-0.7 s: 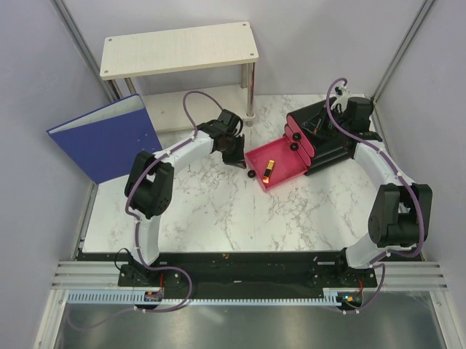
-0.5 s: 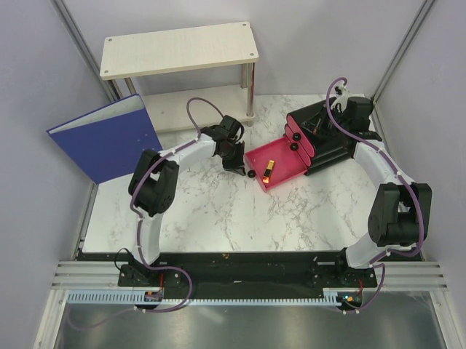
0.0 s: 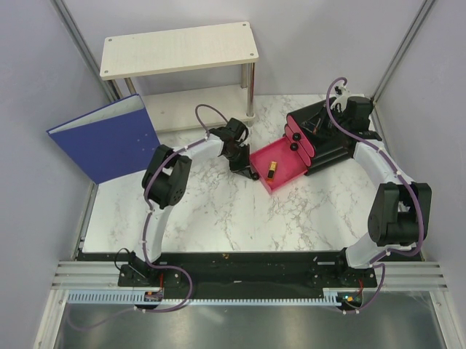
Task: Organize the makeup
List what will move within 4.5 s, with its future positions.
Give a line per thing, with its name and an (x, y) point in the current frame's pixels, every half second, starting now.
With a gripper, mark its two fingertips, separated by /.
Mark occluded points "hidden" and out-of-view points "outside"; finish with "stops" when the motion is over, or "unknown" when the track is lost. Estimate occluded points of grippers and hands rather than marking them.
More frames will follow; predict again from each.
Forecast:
pink drawer with black knob: (281, 164) (299, 153) (311, 147) (316, 144) (311, 147) (311, 146) (315, 145) stops
black and gold lipstick: (272, 171) (288, 160) hidden hidden hidden hidden hidden hidden hidden hidden
robot's left gripper: (252, 178)/(252, 178) (272, 162)/(272, 162) (286, 155)/(286, 155) (291, 152)/(291, 152) (279, 148)/(281, 146) (279, 152)/(279, 152) (289, 153)/(289, 153) (291, 151)/(291, 151) (281, 141)/(281, 140) (247, 146)/(259, 141)
robot's right gripper: (302, 129)/(302, 129) (302, 129)/(302, 129) (302, 129)/(302, 129) (302, 128)/(302, 128) (303, 127)/(303, 127) (303, 128)/(303, 128) (303, 128)/(303, 128) (303, 128)/(303, 128) (304, 127)/(304, 127) (285, 144)/(293, 145)

